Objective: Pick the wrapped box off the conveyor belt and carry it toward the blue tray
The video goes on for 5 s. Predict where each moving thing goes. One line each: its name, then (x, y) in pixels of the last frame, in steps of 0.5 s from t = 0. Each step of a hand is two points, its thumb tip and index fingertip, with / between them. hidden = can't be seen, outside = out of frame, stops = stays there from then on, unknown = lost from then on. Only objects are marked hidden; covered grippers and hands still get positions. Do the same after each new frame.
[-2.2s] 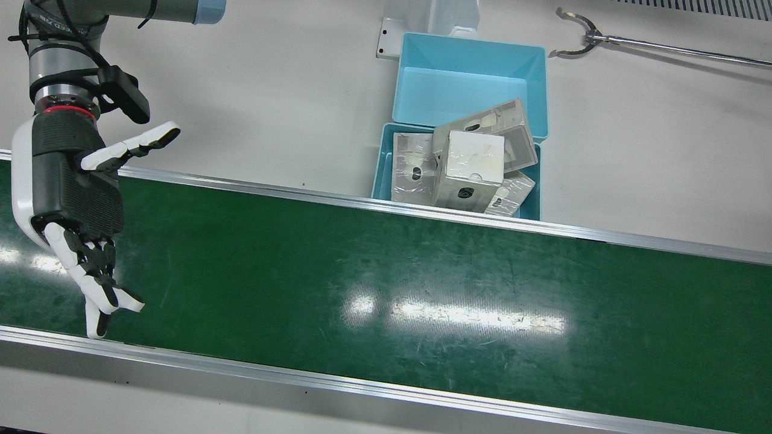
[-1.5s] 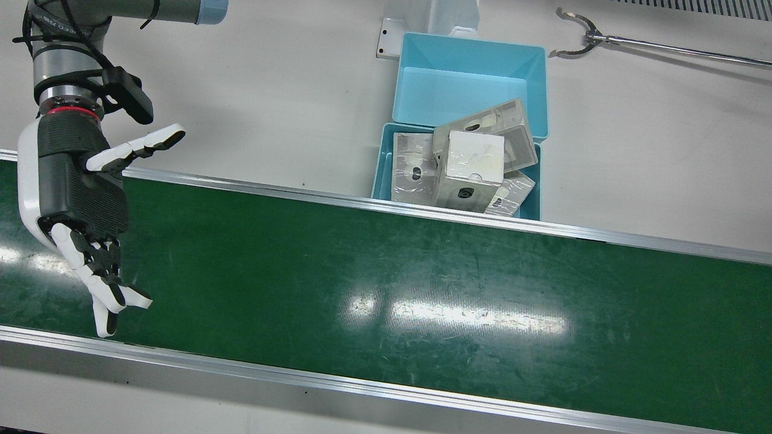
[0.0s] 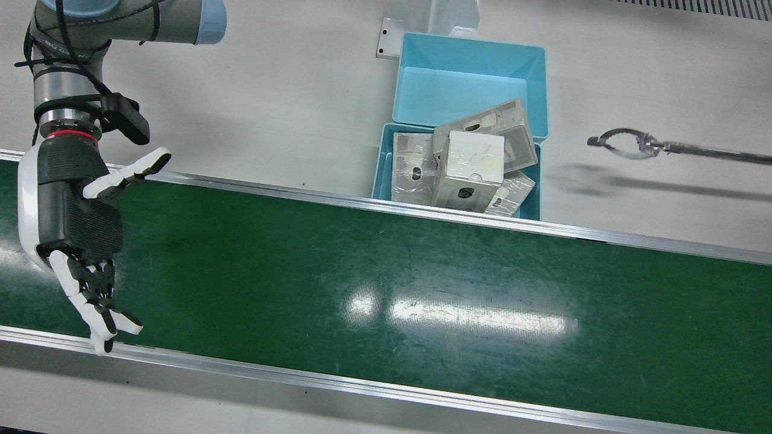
plastic-wrapped white box: (470, 174) (507, 178) (543, 182) hidden hidden hidden hidden (747, 339) (734, 332) (721, 326) (708, 322)
blue plastic tray: (470, 95) (470, 95) (470, 95) (470, 95) (470, 95) (470, 95) (470, 95) (472, 107) (475, 139) (478, 172) (480, 175)
blue plastic tray: (457, 180) (493, 184) (528, 188) (606, 169) (697, 142) (754, 125) stops
metal reacher tool: (678, 148) (680, 165) (682, 182) (700, 139) (721, 80) (735, 42) hidden hidden hidden (633, 210) (654, 148)
small wrapped box: (414, 169) (446, 173) (478, 177) hidden hidden hidden hidden hidden hidden hidden hidden
long wrapped box: (487, 141) (519, 148) (552, 154) hidden hidden hidden hidden hidden hidden hidden hidden
small wrapped box: (507, 195) (542, 201) (577, 206) hidden hidden hidden hidden hidden hidden hidden hidden
five-fingered robot hand: (169, 153)/(141, 328) (191, 161)/(162, 331) (214, 168)/(184, 334) (226, 169)/(202, 336) (235, 167)/(219, 337) (248, 172)/(230, 339) (266, 187)/(229, 342) (277, 191)/(229, 343) (275, 176)/(233, 339) (274, 161)/(236, 335) (272, 161)/(236, 336)

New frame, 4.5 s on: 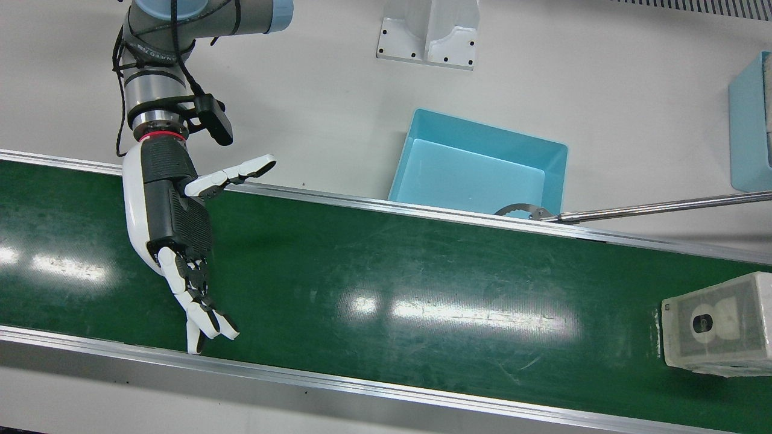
plastic-wrapped white box: (720, 325) (707, 322) (694, 318) (671, 313) (640, 308) (617, 305) (587, 301) (547, 296) (513, 290) (478, 285) (444, 280)
metal reacher tool: (633, 210) (656, 143) (678, 77) (682, 41) (673, 27) (669, 20) stops
five-fingered robot hand: (274, 160)/(236, 335) (272, 161)/(236, 336) (271, 161)/(236, 337) (271, 161)/(238, 337) (273, 161)/(240, 336) (274, 160)/(241, 335) (279, 170)/(243, 336) (288, 186)/(247, 337) (296, 191)/(254, 340) (305, 195)/(262, 342) (313, 199)/(270, 345)

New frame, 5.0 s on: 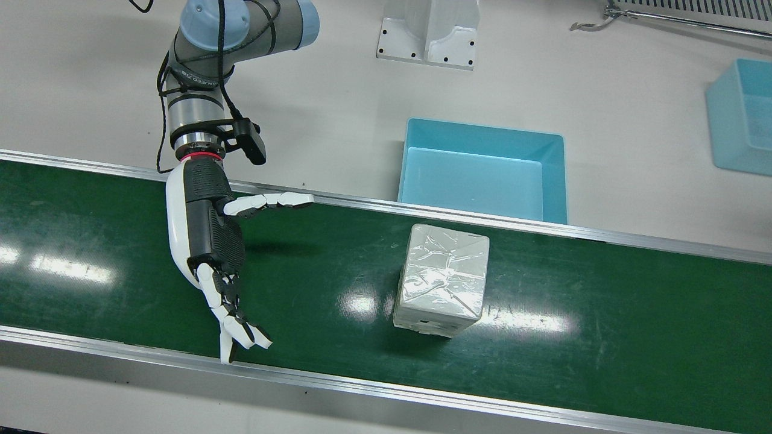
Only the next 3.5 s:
plastic-wrapped white box: (442, 280) (417, 277) (392, 274) (378, 260) (372, 238) (407, 194) (443, 149) (467, 119)
blue plastic tray: (744, 116) (721, 108) (697, 101) (675, 96) (653, 93) (613, 93) (573, 93) (546, 93)
metal reacher tool: (669, 20) hidden hidden hidden (707, 42) (691, 30) (674, 18) (663, 10)
five-fingered robot hand: (314, 199)/(270, 345) (330, 201)/(291, 346) (347, 204)/(311, 348) (352, 204)/(336, 326) (350, 201)/(365, 288) (390, 156)/(397, 244) (431, 110)/(430, 201) (457, 80)/(451, 172)

